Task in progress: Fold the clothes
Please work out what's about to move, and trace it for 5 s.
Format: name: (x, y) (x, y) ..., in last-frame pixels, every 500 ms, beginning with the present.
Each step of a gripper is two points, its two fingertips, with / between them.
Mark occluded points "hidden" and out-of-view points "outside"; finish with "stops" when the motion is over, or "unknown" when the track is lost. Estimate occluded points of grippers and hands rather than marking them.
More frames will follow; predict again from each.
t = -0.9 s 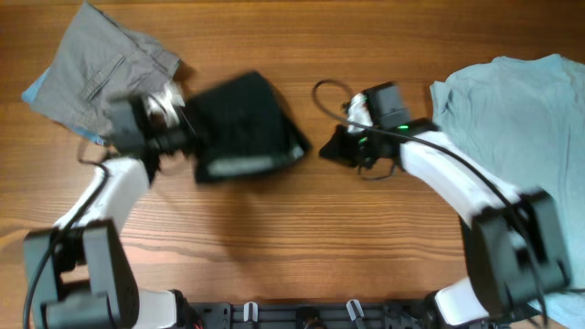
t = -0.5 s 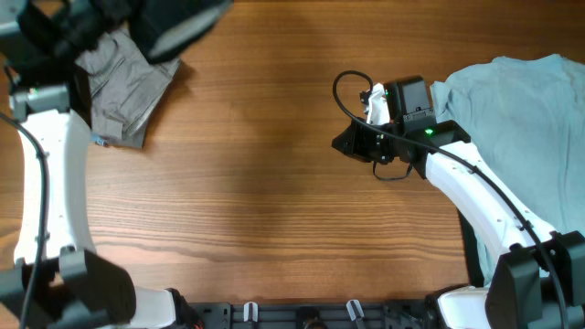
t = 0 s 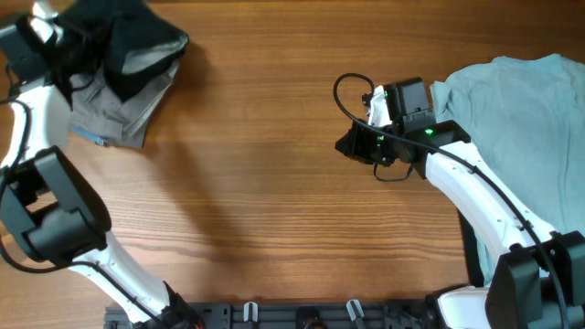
folded black shorts: (126, 38) (118, 65) stops
robot's left gripper: (110, 22)/(110, 20) (77, 123)/(80, 81) (11, 85)/(29, 50) (73, 151)/(134, 140) (75, 169)/(138, 158) (75, 169)/(138, 158) (74, 170)/(137, 158) (74, 170)/(137, 158) (74, 170)/(137, 158) (102, 161)/(168, 165) (153, 148)/(210, 165)
robot's right gripper: (337, 146)/(338, 146) (344, 155)/(345, 155) (362, 151)/(362, 151) (408, 142)/(461, 134) (417, 166)/(471, 157) (425, 173)/(481, 167) (423, 173)/(479, 160) (400, 173)/(440, 166) stops

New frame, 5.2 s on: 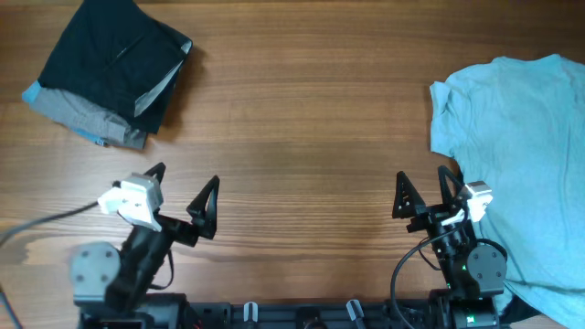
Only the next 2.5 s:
robot's left gripper: (165, 165)/(214, 177) (174, 173)/(217, 180) stops

